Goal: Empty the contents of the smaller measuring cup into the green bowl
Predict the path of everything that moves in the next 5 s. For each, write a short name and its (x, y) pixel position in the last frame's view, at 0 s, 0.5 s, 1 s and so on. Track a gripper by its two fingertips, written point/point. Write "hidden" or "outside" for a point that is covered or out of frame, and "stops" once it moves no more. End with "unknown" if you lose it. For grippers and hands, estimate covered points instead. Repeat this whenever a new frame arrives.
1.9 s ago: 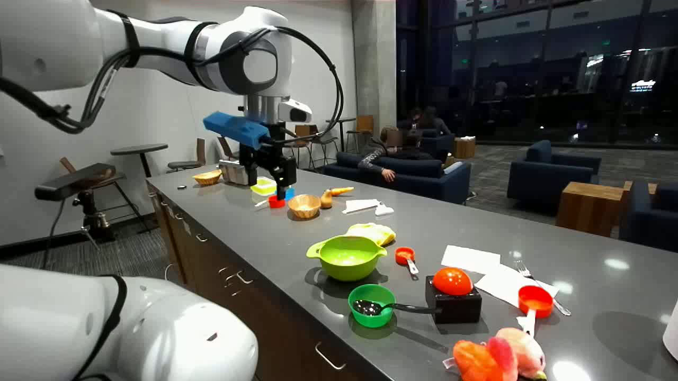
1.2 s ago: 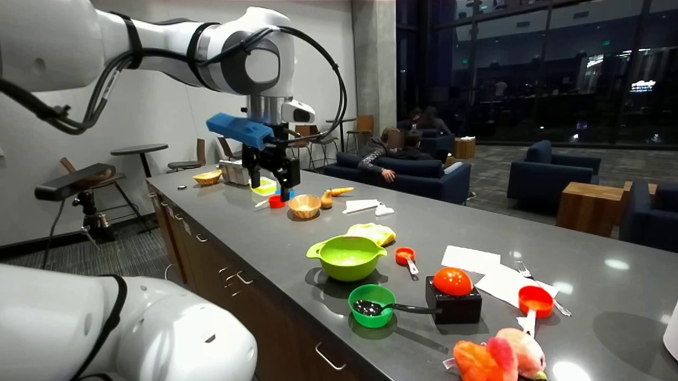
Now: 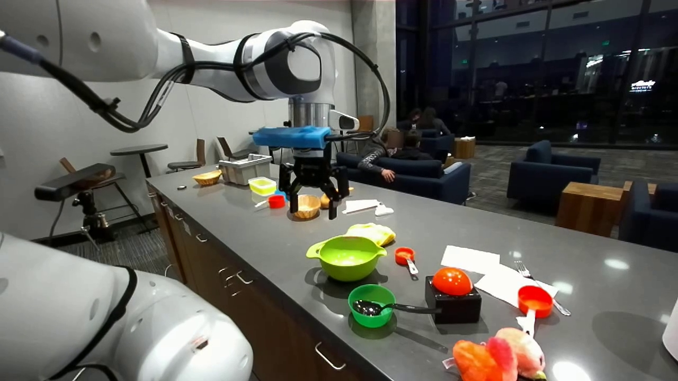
gripper: (333, 219)/(297, 213) (369, 212)/(334, 212) (402, 199)/(367, 200) (402, 204)/(367, 205) (410, 226)/(376, 224) (419, 237)/(388, 235) (421, 237)/(390, 235) (424, 236)/(394, 235) (430, 238)/(402, 237) (436, 238)/(410, 238) (444, 240)/(416, 241)

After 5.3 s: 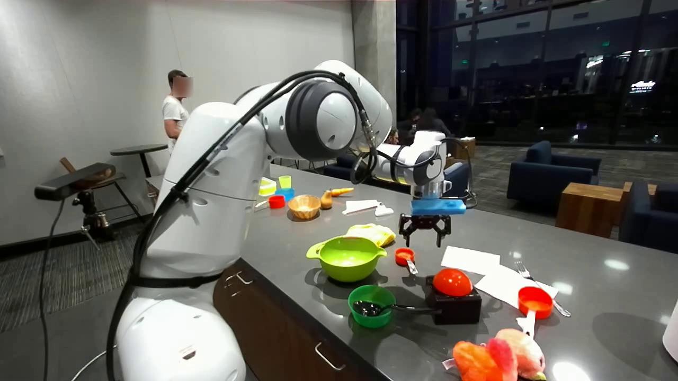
small red measuring cup: (406, 259) (406, 259) (406, 259) (406, 259) (406, 259) (407, 260) (412, 258) (408, 255) (403, 249) (395, 238) (388, 228)
gripper: (438, 245)/(410, 245) (436, 248)/(407, 248) (434, 254)/(406, 253) (428, 263)/(401, 262) (428, 268)/(401, 267) (427, 268)/(410, 269) (420, 266)/(416, 267) (415, 264)/(411, 264) (412, 254)/(408, 254) (411, 241)/(407, 241) (396, 233)/(391, 233)

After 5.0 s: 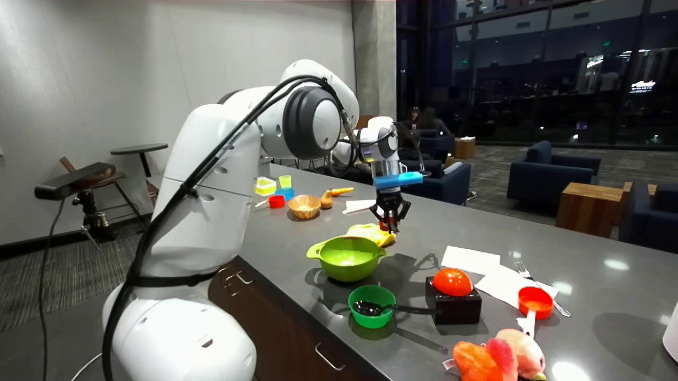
small red measuring cup: (388, 228) (364, 234) (349, 234) (345, 242) (344, 240) (343, 237) (343, 240) (341, 238) (345, 236) (352, 234) (356, 231)
gripper: (396, 233)/(391, 233) (368, 240)/(363, 241) (351, 240)/(346, 240) (347, 248)/(341, 248) (343, 245)/(338, 244) (345, 235)/(340, 235) (348, 237)/(343, 236) (344, 228)/(339, 227) (351, 227)/(346, 226) (360, 225)/(355, 224) (365, 221)/(359, 219)

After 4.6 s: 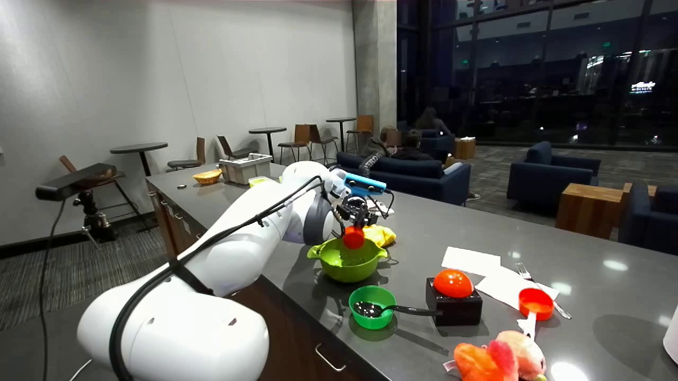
small red measuring cup: (354, 234) (357, 230) (356, 229) (355, 229) (355, 229) (350, 235) (350, 242) (357, 237) (365, 230) (377, 226) (396, 230)
gripper: (362, 225)/(356, 223) (365, 220)/(360, 218) (365, 218)/(360, 216) (365, 218)/(360, 216) (365, 218)/(360, 216) (361, 231)/(357, 229) (359, 242)/(356, 241) (365, 241)/(362, 240) (375, 229)/(372, 228) (386, 225)/(382, 226) (406, 230)/(403, 231)

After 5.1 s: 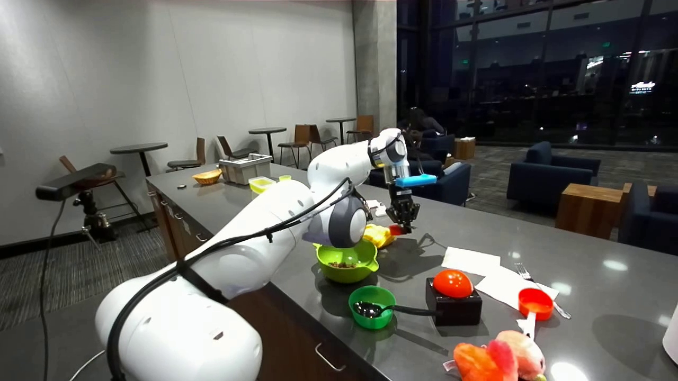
small red measuring cup: (398, 231) (410, 240) (414, 244) stops
gripper: (408, 231)/(405, 232) (421, 241)/(417, 242) (425, 247)/(421, 248) (428, 246)/(416, 249) (427, 237)/(407, 242) (420, 219)/(396, 221) (410, 206)/(385, 206) (405, 208)/(380, 207) (406, 211)/(381, 210) (406, 222)/(382, 220) (398, 222)/(375, 218)

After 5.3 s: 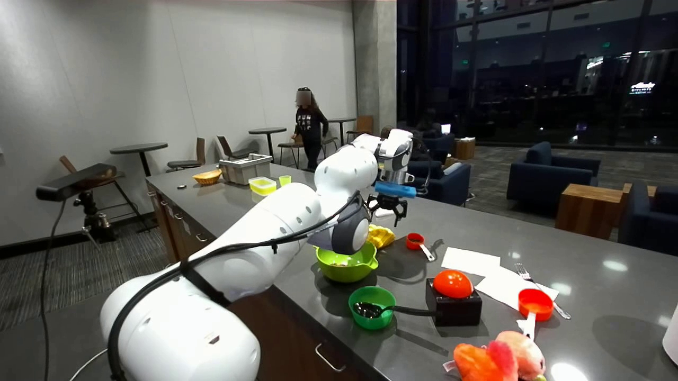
yellow knitted cloth: (371, 235) (371, 235) (372, 236) (370, 233) (377, 226) (401, 222) (438, 222) (463, 228) (467, 246) (467, 263) (463, 271)
gripper: (394, 224)/(372, 220) (388, 234)/(367, 229) (380, 237)/(370, 235) (374, 233)/(371, 233) (376, 216)/(374, 216) (395, 201)/(392, 201) (433, 193)/(429, 193) (472, 213)/(468, 213) (475, 234)/(471, 234) (475, 241)/(465, 240) (479, 235)/(453, 235)

